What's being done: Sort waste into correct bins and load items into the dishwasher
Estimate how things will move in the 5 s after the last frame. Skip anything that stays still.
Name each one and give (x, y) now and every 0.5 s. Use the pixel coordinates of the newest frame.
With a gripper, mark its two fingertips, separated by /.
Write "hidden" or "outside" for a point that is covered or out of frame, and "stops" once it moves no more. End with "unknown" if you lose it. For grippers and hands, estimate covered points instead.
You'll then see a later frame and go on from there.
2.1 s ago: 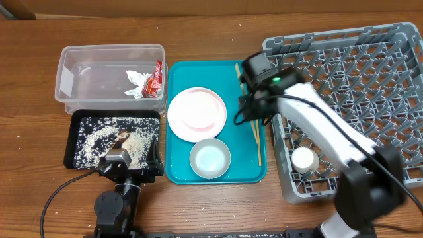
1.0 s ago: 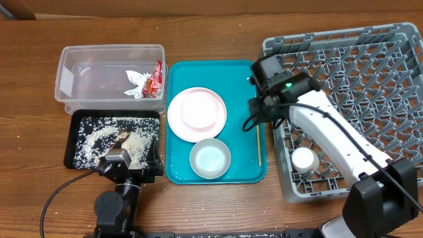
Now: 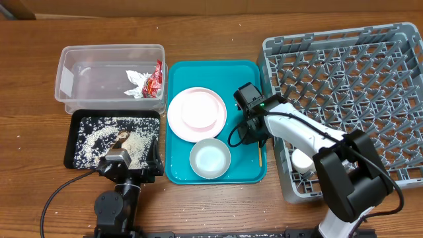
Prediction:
wooden chopstick: (258, 130) (263, 129) (269, 130) (269, 130) (269, 130) (269, 130) (269, 130) (269, 130) (269, 130) (268, 130) (266, 131)
pale grey bowl: (210, 159) (211, 159) (211, 159) (211, 159) (211, 159) (211, 159) (211, 159) (211, 159) (207, 159) (200, 159) (200, 159)
grey dish rack: (350, 111) (350, 111) (350, 111) (350, 111) (352, 111) (359, 110) (366, 110) stops
robot's right gripper: (249, 138)/(258, 136) (249, 137)/(263, 134) (241, 144)/(255, 139) (251, 135)/(259, 133) (265, 128)/(265, 128) (277, 120)/(277, 120) (265, 126)/(270, 126) (275, 120)/(276, 120) (265, 125)/(266, 125) (260, 126)/(272, 125) (263, 128)/(267, 127)

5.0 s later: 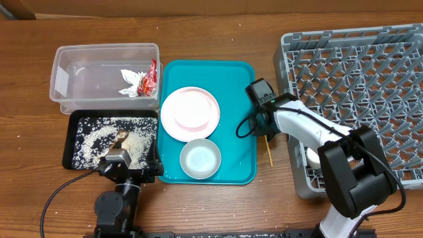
wooden chopstick: (266, 131) (267, 112) (278, 103) (291, 96) (301, 91) hidden hidden (281, 91) stops
pale grey bowl: (200, 159) (200, 159) (200, 159) (200, 159) (200, 159) (200, 159) (200, 159) (200, 159) (203, 156) (216, 136) hidden
grey dish rack: (366, 110) (366, 110) (366, 110) (366, 110) (364, 110) (354, 112) (346, 114) stops
robot's right gripper: (263, 128)/(267, 127) (266, 111)/(266, 111) (305, 77)/(305, 77) (293, 91)/(312, 91) (288, 115)/(298, 116) (273, 115)/(280, 116) (263, 110)/(276, 110) (225, 120)/(238, 120) (213, 155)/(221, 155) (238, 142)/(238, 142) (335, 89)/(335, 89)

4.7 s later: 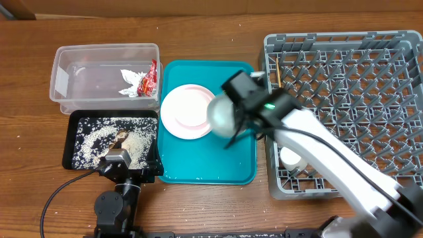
pale grey bowl: (226, 115) hidden (325, 82) (327, 86) (329, 91) (309, 91) (312, 94) (314, 96) (313, 99) hidden (299, 109)
robot's right gripper: (258, 113)/(258, 113) (368, 96)/(369, 96) (352, 94)/(352, 94) (340, 95)/(340, 95) (340, 104)/(340, 105) (324, 102)/(324, 102) (348, 99)/(349, 99) (334, 103)/(334, 103) (321, 109)/(329, 112) (298, 94)/(320, 102) (215, 91)/(233, 92)

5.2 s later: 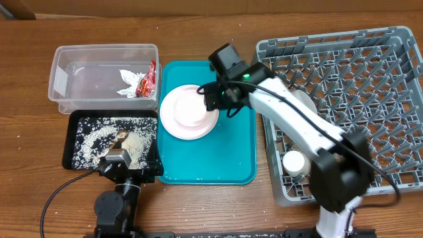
small pink bowl: (192, 108) (191, 111) (228, 109) (291, 103) (353, 96) (347, 89) (355, 91) (356, 93) (344, 92) (324, 94) (315, 91)
robot's right gripper: (207, 106)/(223, 106) (206, 112)/(214, 112) (230, 98)/(231, 98) (339, 76)/(339, 76) (374, 97)/(374, 97) (340, 94)/(340, 94) (374, 95)/(374, 95) (360, 97)/(360, 97) (347, 92)/(347, 92) (318, 91)/(333, 91) (224, 91)/(246, 91)

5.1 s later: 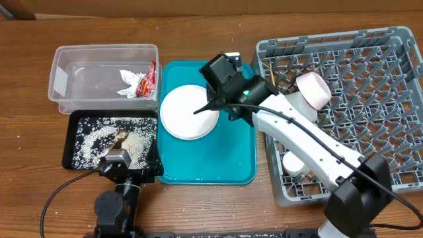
pale pink plate: (190, 112) (190, 112) (194, 117) (276, 62) (332, 64) (366, 77) (353, 76) stops
robot's right gripper: (215, 95)/(236, 96) (219, 117)/(228, 118) (224, 120)/(224, 120) (297, 71)/(298, 72) (389, 90)/(389, 90) (388, 92)/(388, 92) (354, 86)/(362, 88) (284, 94)/(323, 98) (263, 124)/(305, 120) (309, 105)/(357, 101) (319, 121)/(358, 120)

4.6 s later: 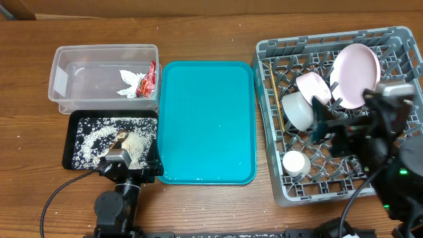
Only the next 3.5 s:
robot's right gripper: (318, 102)/(365, 99) (317, 125)/(355, 123) (302, 134)/(335, 130) (297, 136)/(329, 132) stops

